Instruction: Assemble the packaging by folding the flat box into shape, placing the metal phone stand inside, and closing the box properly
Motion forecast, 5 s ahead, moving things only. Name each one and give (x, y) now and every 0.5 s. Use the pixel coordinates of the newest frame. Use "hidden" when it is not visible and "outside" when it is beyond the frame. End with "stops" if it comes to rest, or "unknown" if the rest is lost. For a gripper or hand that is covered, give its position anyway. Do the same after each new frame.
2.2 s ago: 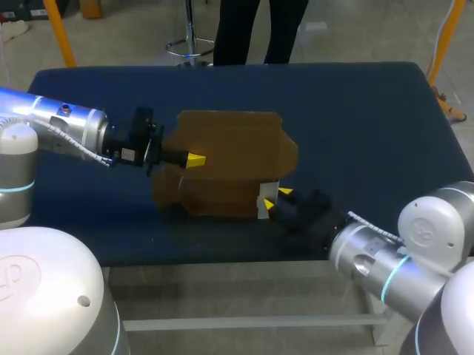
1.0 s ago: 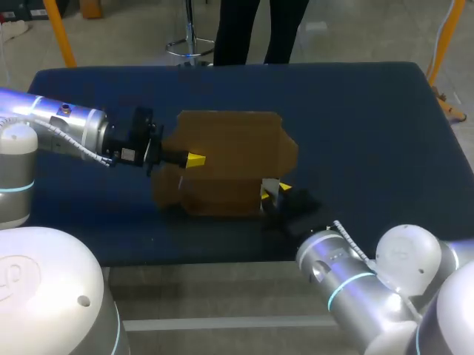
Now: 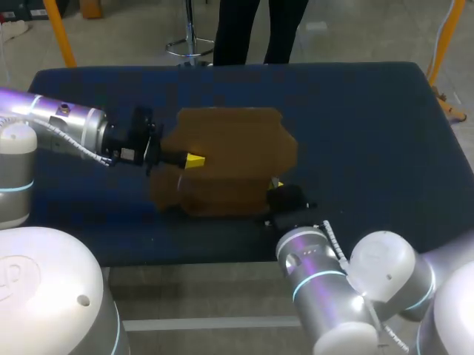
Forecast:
cardboard box: (224, 160) (230, 171) (244, 174) (255, 171) (264, 163) (271, 151) (275, 136) (266, 128) (256, 127) (251, 127) (252, 129)
robot's left gripper: (198, 157) (183, 149) (164, 142) (146, 134) (135, 126) (126, 111) (120, 105) (119, 103) (122, 106) (123, 107) (116, 115)
robot's right gripper: (277, 187) (282, 187) (295, 173) (297, 160) (298, 154) (298, 148) (296, 148) (294, 152) (294, 155) (294, 163) (301, 171)

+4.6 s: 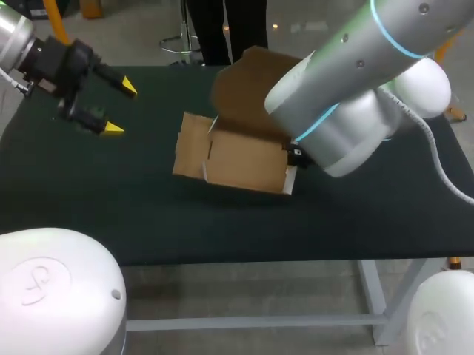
cardboard box: (250, 126) (253, 130) (250, 134) (247, 138) (247, 147) (245, 154) stops
robot's left gripper: (122, 109) (115, 115) (115, 116) (112, 118) (114, 124) (119, 135) (127, 144) stops
robot's right gripper: (294, 164) (301, 171) (298, 170) (297, 175) (299, 181) (295, 187) (295, 188) (294, 188) (293, 186) stops

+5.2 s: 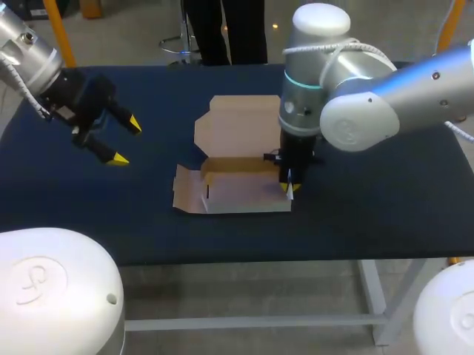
robot's left gripper: (128, 143) (128, 143) (128, 143) (128, 143) (128, 143) (128, 143) (128, 143) (128, 143) (128, 143) (131, 138) (140, 148)

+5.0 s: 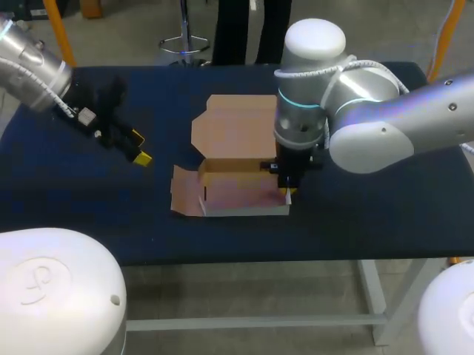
robot's left gripper: (140, 148) (141, 154) (139, 155) (156, 168) (166, 178) (174, 186) (181, 182) (192, 176) (195, 174) (168, 169) (147, 175)

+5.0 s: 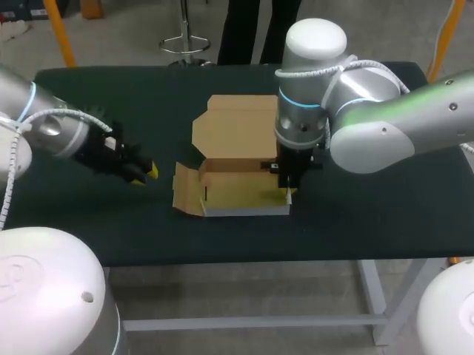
robot's left gripper: (147, 175) (148, 184) (153, 189) (165, 191) (173, 189) (180, 183) (188, 178) (190, 178) (195, 179) (202, 179) (205, 183)

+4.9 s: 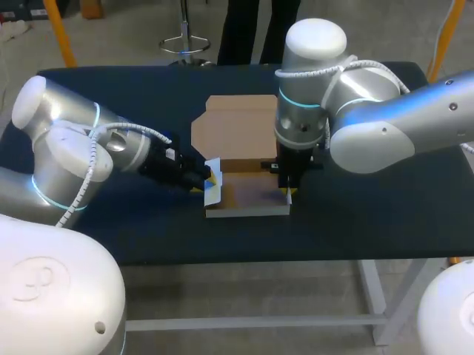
robot's left gripper: (205, 183) (208, 185) (209, 187) (208, 189) (207, 190) (207, 190) (208, 190) (206, 190) (204, 189) (200, 186) (195, 186)
robot's right gripper: (290, 190) (291, 190) (291, 190) (291, 190) (291, 190) (290, 188) (291, 184) (305, 179) (318, 180) (325, 179) (349, 189)

